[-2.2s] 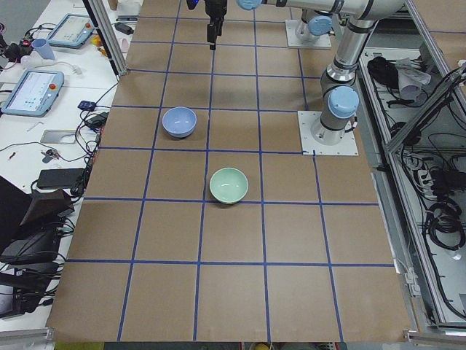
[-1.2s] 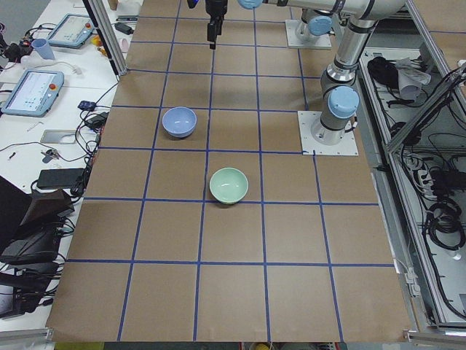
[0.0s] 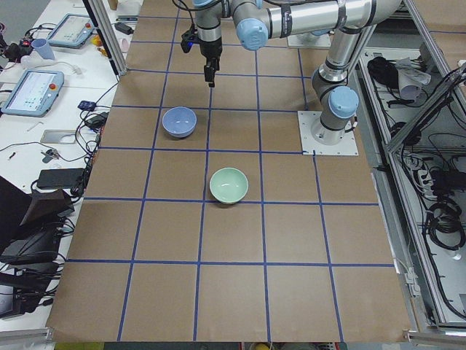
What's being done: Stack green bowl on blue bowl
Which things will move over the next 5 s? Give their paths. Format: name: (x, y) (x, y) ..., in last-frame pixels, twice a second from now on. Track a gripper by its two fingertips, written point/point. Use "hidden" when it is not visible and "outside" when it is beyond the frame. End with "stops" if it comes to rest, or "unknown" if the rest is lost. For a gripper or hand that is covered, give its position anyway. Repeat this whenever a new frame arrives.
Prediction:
robot's left gripper: (212, 90)/(217, 74) (217, 120)/(222, 102) (223, 154)/(227, 135) (223, 175)/(227, 156) (223, 194)/(228, 174) (228, 208)/(231, 187) (227, 211)/(230, 190) (228, 210)/(230, 193) (228, 205)/(229, 199) stops

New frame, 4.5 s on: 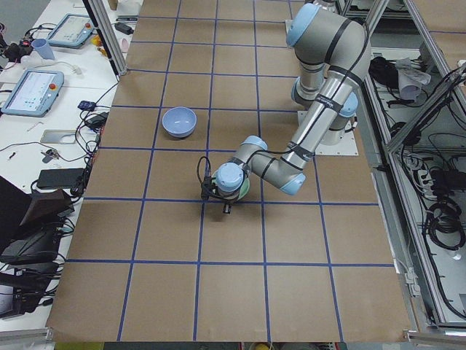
green bowl: (230, 185) (229, 184) (228, 181) (214, 159) (200, 137) (191, 126) (183, 115) (178, 110) (177, 113) (178, 118) (179, 121)
robot's left gripper: (229, 203)/(229, 200) (229, 203)/(229, 200) (226, 201)/(226, 199) (212, 185)/(212, 183) (198, 158)/(199, 156) (186, 135)/(186, 133) (181, 128)/(181, 126) (180, 127)/(180, 125) (179, 129)/(178, 128) (179, 131)/(179, 129) (178, 132)/(177, 115)

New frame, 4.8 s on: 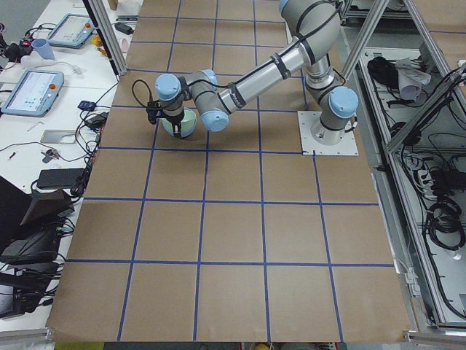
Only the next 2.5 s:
robot's left gripper: (179, 134)/(178, 123) (178, 125)/(178, 107) (186, 103)/(188, 88) (198, 78)/(201, 64) (209, 60)/(214, 46) (213, 58)/(218, 44)

